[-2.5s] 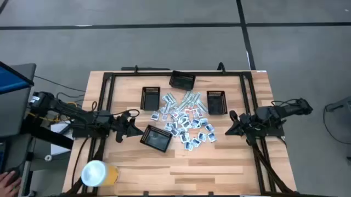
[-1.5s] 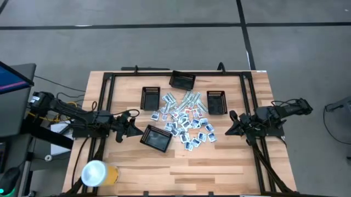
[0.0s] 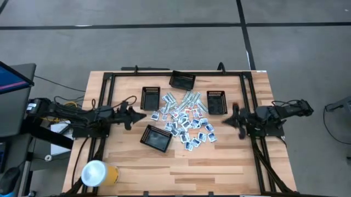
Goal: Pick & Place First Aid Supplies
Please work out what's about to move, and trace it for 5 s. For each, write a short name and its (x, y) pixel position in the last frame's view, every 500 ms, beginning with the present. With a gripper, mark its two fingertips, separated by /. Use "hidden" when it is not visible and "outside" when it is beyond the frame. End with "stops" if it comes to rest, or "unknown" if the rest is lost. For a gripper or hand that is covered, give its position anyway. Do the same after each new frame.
robot's left gripper: (147, 114)/(147, 114) (146, 106)/(146, 106) (144, 101)/(144, 101) (145, 106)/(145, 106) (160, 116)/(160, 116) (160, 122)/(160, 123) stops
robot's right gripper: (221, 119)/(221, 119) (225, 99)/(225, 99) (235, 83)/(235, 83) (229, 88)/(229, 88) (217, 98)/(217, 98) (216, 121)/(216, 121) (217, 139)/(217, 139) (215, 143)/(215, 139) (215, 142)/(214, 136) (214, 142)/(214, 138) (214, 141)/(214, 139)

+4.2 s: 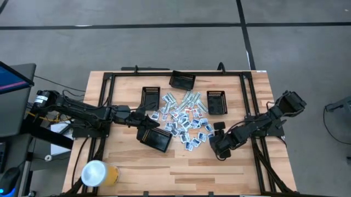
robot's right gripper: (215, 142)/(214, 137) (214, 141)/(214, 138) (215, 142)/(215, 141) (214, 141)/(214, 141) (210, 144)/(210, 143) (211, 144)/(210, 139) (210, 144)/(209, 139) (210, 145)/(210, 141) (210, 144)/(210, 144) (211, 139)/(211, 139) (207, 123)/(207, 123)

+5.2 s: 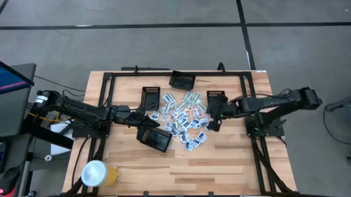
blue and white wipe packet: (210, 128) (210, 128) (210, 128) (210, 128) hidden hidden hidden hidden (210, 109) hidden hidden
robot's right gripper: (207, 112)/(207, 112) (215, 100)/(215, 100) (214, 102)/(216, 99) (210, 120)/(210, 116) (212, 129)/(211, 126) (211, 133)/(211, 129) (212, 134)/(212, 131) (211, 136)/(211, 135) (211, 115)/(211, 115) (216, 103)/(216, 103) (215, 107)/(215, 107)

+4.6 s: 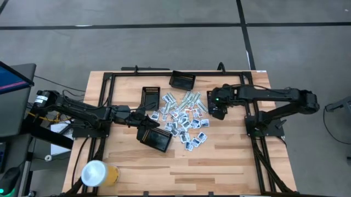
robot's right gripper: (216, 103)/(216, 103) (215, 107)/(215, 107) (215, 108)/(215, 106) (208, 116)/(208, 113) (203, 138)/(202, 134) (199, 140)/(198, 136) (199, 140)/(198, 136) (198, 141)/(198, 138) (201, 137)/(201, 137) (201, 122)/(201, 122) (211, 104)/(211, 104)

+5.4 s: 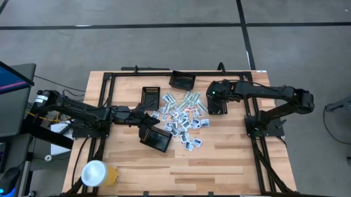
robot's left gripper: (160, 121)/(160, 121) (160, 117)/(160, 117) (159, 110)/(159, 110) (159, 110)/(159, 110) (160, 119)/(160, 119) (160, 120)/(160, 120) (161, 124)/(161, 124) (161, 124)/(161, 124) (157, 125)/(157, 125) (145, 125)/(145, 125) (142, 128)/(142, 128)
robot's right gripper: (214, 97)/(214, 96) (213, 98)/(214, 97) (206, 96)/(206, 94) (200, 110)/(199, 108) (201, 121)/(200, 119) (205, 123)/(205, 120) (205, 126)/(205, 124) (205, 128)/(205, 128) (206, 126)/(206, 126) (206, 123)/(206, 123) (211, 119)/(211, 119)

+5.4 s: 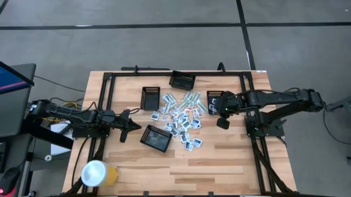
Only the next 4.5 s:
robot's right gripper: (216, 112)/(216, 112) (215, 103)/(215, 103) (215, 104)/(216, 102) (214, 105)/(215, 102) (213, 108)/(214, 104) (213, 108)/(214, 104) (214, 106)/(215, 102) (214, 104)/(215, 100) (210, 106)/(211, 102) (202, 115)/(202, 111)

